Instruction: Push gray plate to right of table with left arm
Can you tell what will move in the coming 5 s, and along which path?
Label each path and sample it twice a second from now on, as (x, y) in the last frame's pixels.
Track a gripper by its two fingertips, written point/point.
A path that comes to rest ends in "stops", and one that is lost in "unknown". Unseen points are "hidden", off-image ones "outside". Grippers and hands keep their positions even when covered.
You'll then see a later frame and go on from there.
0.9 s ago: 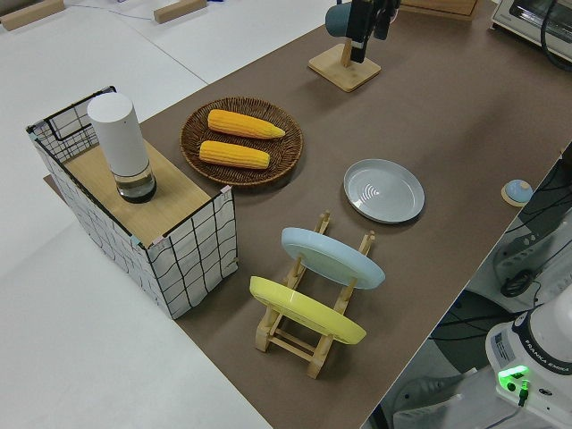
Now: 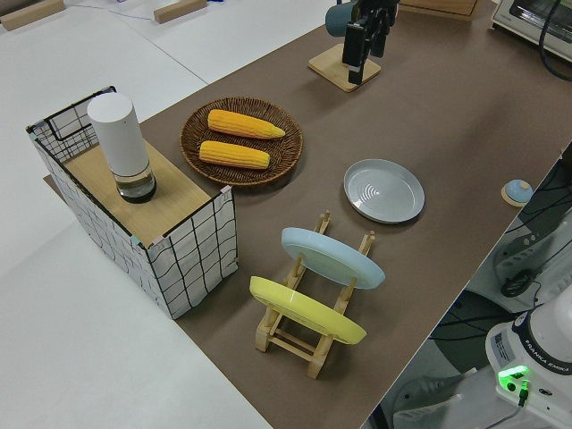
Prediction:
gray plate: (384, 190) (384, 190) (384, 190) (384, 190) (384, 190) (383, 191) (380, 192) (378, 191) (379, 188) (387, 174) (401, 153)
black robot gripper: (355, 83)/(376, 56) (354, 130)/(373, 101) (353, 171)/(371, 141) (351, 202)/(370, 173) (351, 217)/(369, 190) (353, 224)/(367, 202) (356, 221)/(364, 209) (358, 218)/(362, 212) (360, 216)/(363, 211) (373, 202)/(375, 197) (393, 179)/(396, 174)

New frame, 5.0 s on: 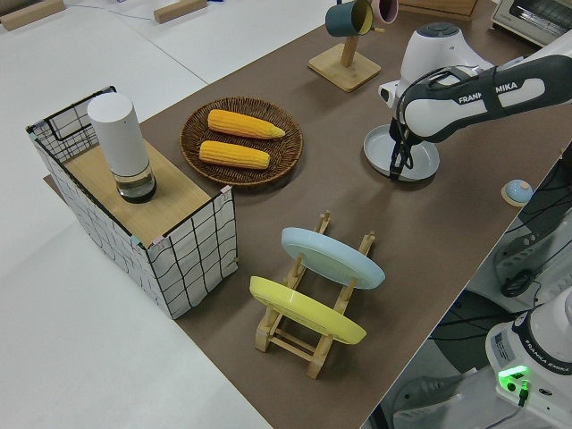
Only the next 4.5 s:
gray plate: (401, 153) (422, 135) (442, 117) (461, 100) stops
black robot gripper: (393, 179)/(396, 174) (418, 160)/(420, 156) (443, 142)/(445, 138) (466, 125)/(467, 120) (471, 123)/(468, 109) (474, 119)/(468, 98) (450, 96)/(450, 73) (424, 77)/(430, 52) (390, 74)/(407, 50) (358, 72)/(384, 48)

